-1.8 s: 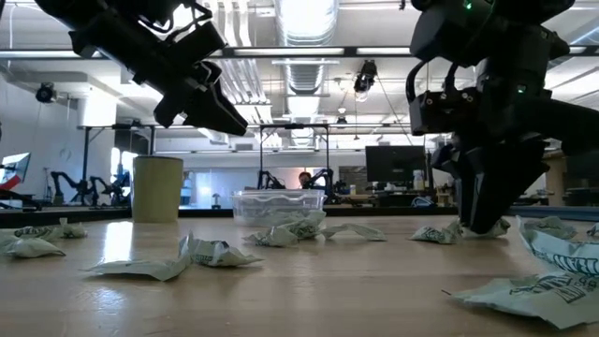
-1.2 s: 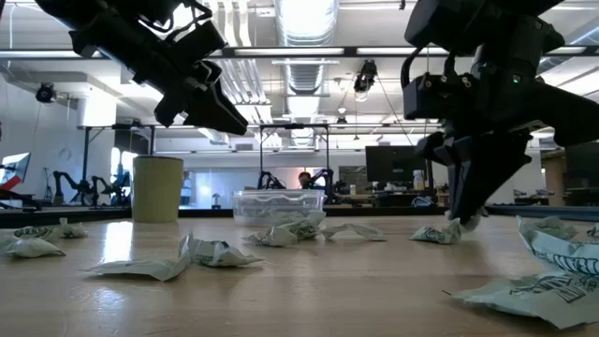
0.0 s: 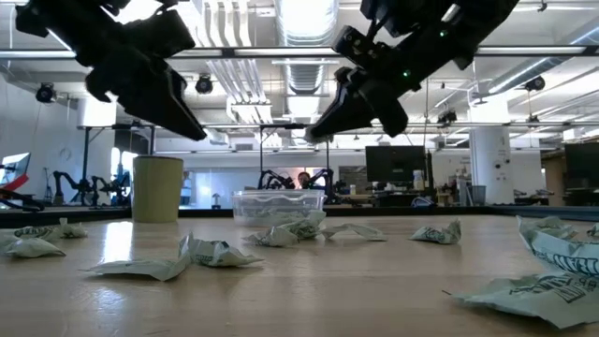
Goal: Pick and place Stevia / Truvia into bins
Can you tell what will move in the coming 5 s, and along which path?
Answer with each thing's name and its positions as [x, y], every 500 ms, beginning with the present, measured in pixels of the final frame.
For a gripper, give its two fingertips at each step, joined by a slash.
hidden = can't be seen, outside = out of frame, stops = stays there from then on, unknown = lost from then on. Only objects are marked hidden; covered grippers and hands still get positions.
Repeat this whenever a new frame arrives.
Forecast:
crumpled green sweetener packet: [314, 136] [307, 168] [299, 160] [290, 177] [287, 206] stops
crumpled green sweetener packet: [70, 229] [70, 229] [70, 229] [70, 229] [70, 229] [70, 229] [70, 229] [70, 229] [70, 229] [71, 229] [83, 219]
robot's left gripper: [203, 136]/[200, 137] [181, 141]/[175, 141] [178, 140]/[172, 139] [176, 143]/[169, 142] [165, 151]/[157, 150] [114, 178]/[105, 178] [89, 204]/[78, 209] [82, 207]/[70, 210] [63, 222]/[51, 228] [75, 222]/[63, 227] [66, 226]/[62, 227]
robot's right gripper: [313, 133]/[313, 133] [306, 166]/[306, 166] [294, 160]/[294, 160] [288, 168]/[288, 168] [292, 164]/[292, 161] [322, 139]/[318, 139] [333, 134]/[327, 135] [335, 137]/[329, 138] stops

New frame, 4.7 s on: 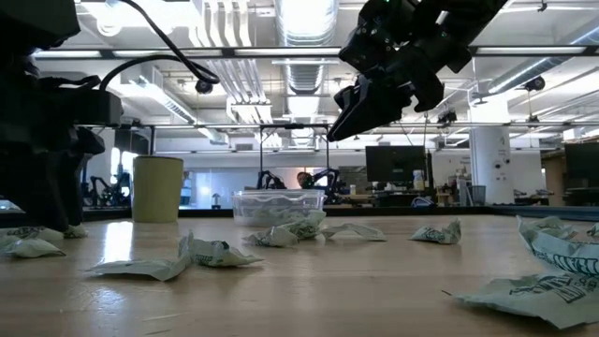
crumpled green sweetener packet: [71, 229] [91, 212] [140, 185] [213, 165] [249, 179] [263, 185] [264, 198] [263, 205] stops
robot's left gripper: [75, 222]/[64, 227] [66, 225]/[65, 225] [142, 176]/[142, 176] [222, 158]/[222, 158] [253, 178]/[253, 178] [265, 178]/[265, 178] [266, 174]/[265, 183] [254, 167]/[252, 175] [248, 154]/[246, 161] [248, 148]/[245, 155] [245, 135]/[241, 141]
robot's right gripper: [335, 138]/[330, 139] [335, 138]/[330, 139] [340, 140]/[336, 142] [350, 139]/[346, 142] [358, 138]/[354, 142] [360, 140]/[356, 143] [376, 153]/[372, 156] [432, 172]/[424, 176] [432, 208]/[422, 209] [433, 216]/[419, 216] [434, 231]/[422, 230]

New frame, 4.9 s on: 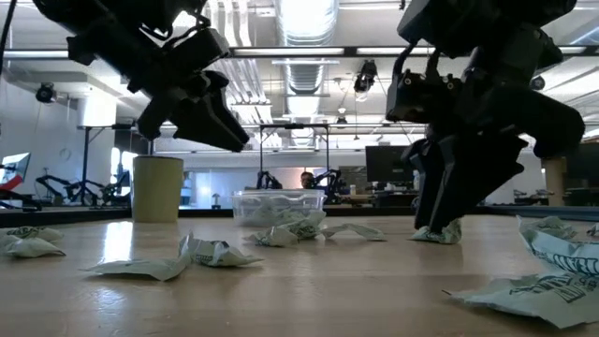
crumpled green sweetener packet: [438, 234] [438, 230] [422, 216] [371, 184] [328, 162] [310, 168] [303, 184] [300, 195] [298, 201] stops
robot's left gripper: [246, 140]/[242, 147] [237, 115]/[232, 120] [233, 114]/[227, 119] [203, 144]/[196, 147] [177, 150]/[169, 149] [157, 181]/[149, 181] [142, 179]/[131, 176] [144, 178]/[133, 175] [98, 205]/[88, 206] [75, 211]/[60, 214] [54, 219]/[33, 222]
robot's right gripper: [434, 230]/[421, 229] [431, 231]/[425, 230] [418, 220]/[418, 220] [361, 179]/[361, 179] [321, 159]/[321, 159] [300, 160]/[300, 160] [298, 171]/[298, 171] [295, 167]/[295, 166] [313, 143]/[312, 139] [331, 121]/[327, 121] [330, 132]/[326, 132]

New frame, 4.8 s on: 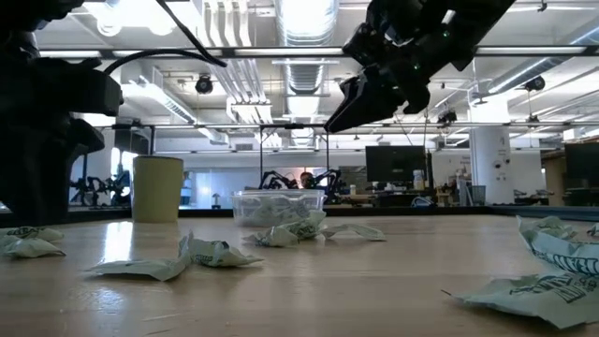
crumpled green sweetener packet: [35, 234] [35, 234] [47, 232] [118, 198] [216, 161] [259, 166] [268, 183] [272, 199] stops
robot's left gripper: [58, 216]/[38, 219] [47, 237]/[25, 244] [35, 244]/[30, 245] [132, 197]/[132, 197] [224, 158]/[223, 158] [267, 162]/[267, 162] [272, 176]/[272, 176] [272, 172]/[272, 178] [255, 142]/[253, 148] [215, 89]/[208, 90] [208, 77]/[200, 77]
robot's right gripper: [330, 131]/[326, 130] [330, 132]/[326, 132] [333, 136]/[330, 136] [341, 144]/[339, 145] [347, 148]/[345, 149] [357, 155]/[355, 156] [361, 158]/[359, 159] [364, 161]/[361, 163] [375, 181]/[366, 184] [360, 201]/[350, 203] [366, 232]/[350, 233]

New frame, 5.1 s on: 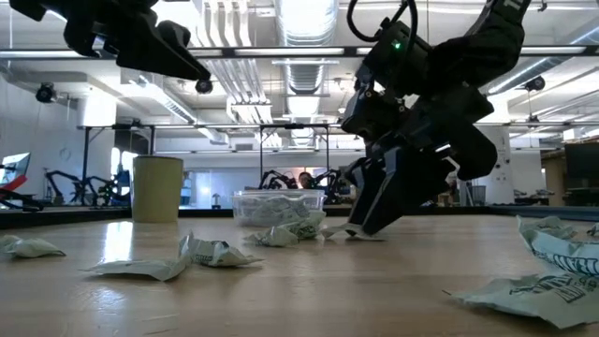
bent pale green sweetener packet: [354, 231] [354, 221] [355, 211] [318, 158] [298, 148] [291, 158] [287, 162] [287, 172] [285, 198] stops
robot's left gripper: [208, 77]/[200, 77] [208, 77]/[200, 76] [208, 77]/[200, 77] [208, 77]/[200, 76] [208, 77]/[200, 76] [208, 77]/[200, 76] [208, 78]/[200, 76] [208, 78]/[200, 76] [189, 102]/[180, 100] [125, 136]/[110, 129] [41, 163]/[13, 153]
robot's right gripper: [365, 232]/[350, 233] [366, 233]/[358, 233] [367, 214]/[367, 214] [327, 160]/[327, 160] [305, 148]/[305, 148] [300, 162]/[300, 162] [293, 166]/[293, 166] [291, 166]/[291, 165] [297, 164]/[297, 161] [316, 158]/[314, 156] [325, 163]/[320, 162]

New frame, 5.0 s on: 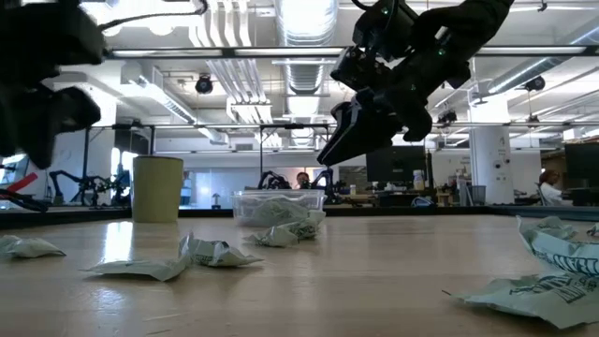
crumpled green sweetener packet: hidden hidden hidden hidden hidden hidden [43, 195] [132, 168] [210, 161] [241, 179] [266, 194]
robot's left gripper: [41, 163]/[13, 153] outside outside outside outside outside outside [146, 154]/[146, 154] [250, 144]/[250, 144] [268, 173]/[268, 173] [270, 179]/[270, 179]

